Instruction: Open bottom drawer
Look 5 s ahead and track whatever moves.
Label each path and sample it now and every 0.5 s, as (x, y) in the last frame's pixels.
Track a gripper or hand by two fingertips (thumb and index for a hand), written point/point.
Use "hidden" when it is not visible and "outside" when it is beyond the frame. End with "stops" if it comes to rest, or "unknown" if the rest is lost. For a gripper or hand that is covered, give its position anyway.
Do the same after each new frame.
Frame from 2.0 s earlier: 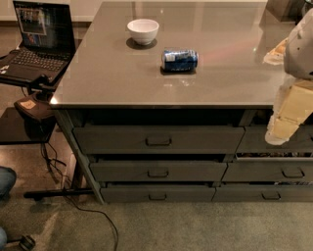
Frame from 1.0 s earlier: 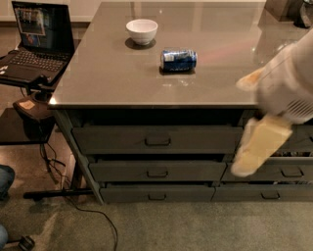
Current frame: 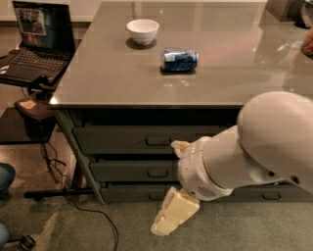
robot gripper: (173, 144)/(157, 232) (174, 146)/(156, 231) (171, 146)/(152, 220) (170, 144)/(150, 210) (178, 144)/(158, 206) (201, 143)/(180, 198) (222, 144)/(198, 194) (215, 152)/(192, 200) (208, 156)/(187, 200) (202, 161)/(182, 200) (200, 163)/(185, 202)

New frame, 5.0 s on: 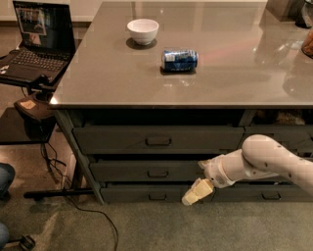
robot gripper: (200, 163)/(185, 202) (198, 167)/(186, 207) (197, 163)/(187, 211) (193, 151)/(192, 204) (198, 155)/(196, 207) (214, 166)/(206, 215) (215, 165)/(206, 214) (214, 178)/(203, 224) (214, 193)/(201, 235) (214, 207)/(199, 245) (199, 204)/(188, 243)

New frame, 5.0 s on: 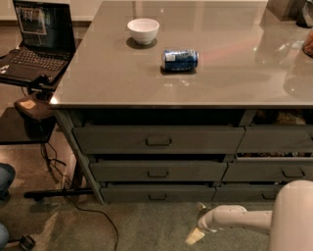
robot gripper: (199, 204)/(188, 243) (186, 193)/(179, 233) (185, 192)/(178, 231) (185, 188)/(177, 223) (185, 184)/(175, 215) (183, 182)/(173, 212) (178, 183)/(170, 217) (178, 183)/(170, 214) (177, 183)/(170, 205) (176, 184)/(170, 200) (176, 186)/(171, 200)

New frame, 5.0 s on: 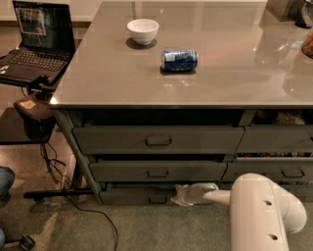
gray drawer with black handle: (157, 194) (157, 197) (157, 199) (157, 199) (157, 200) (157, 201) (157, 203) stops
robot gripper: (176, 186)/(171, 200) (176, 192)/(172, 206) (176, 195)/(172, 209) (176, 195)/(172, 209) (176, 197)/(172, 211) (176, 199)/(172, 213) (178, 202)/(173, 218) (178, 203)/(173, 218) (178, 204)/(174, 219) stops
human hand: outside (3, 148)/(22, 153) outside outside outside outside (2, 150)/(21, 154) outside outside outside (4, 156)/(24, 166)

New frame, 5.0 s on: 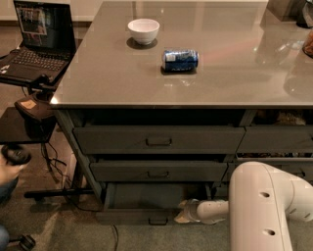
gray drawer with black handle: (157, 204) (157, 205) (156, 206) (156, 208) (156, 208) (156, 209) (156, 211) (156, 212) (156, 212) (156, 214) (156, 215)
robot gripper: (179, 205)/(175, 219) (179, 206)/(175, 220) (179, 210)/(175, 224) (180, 212)/(176, 227) (180, 214)/(176, 229) (180, 216)/(176, 231) (180, 218)/(176, 234) (181, 221)/(176, 236) (181, 222)/(177, 237) (180, 225)/(177, 240) (180, 228)/(177, 244)

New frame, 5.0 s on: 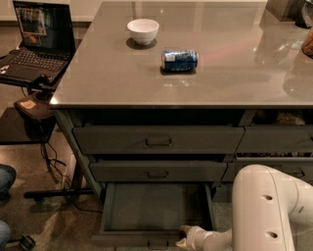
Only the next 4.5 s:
robot gripper: (180, 228)/(177, 244) (181, 231)/(177, 246) (181, 233)/(177, 249) (182, 236)/(177, 249) (182, 240)/(177, 249) (182, 243)/(178, 249) (182, 244)/(178, 249) (182, 244)/(178, 249) (182, 243)/(178, 249) (190, 233)/(180, 249)

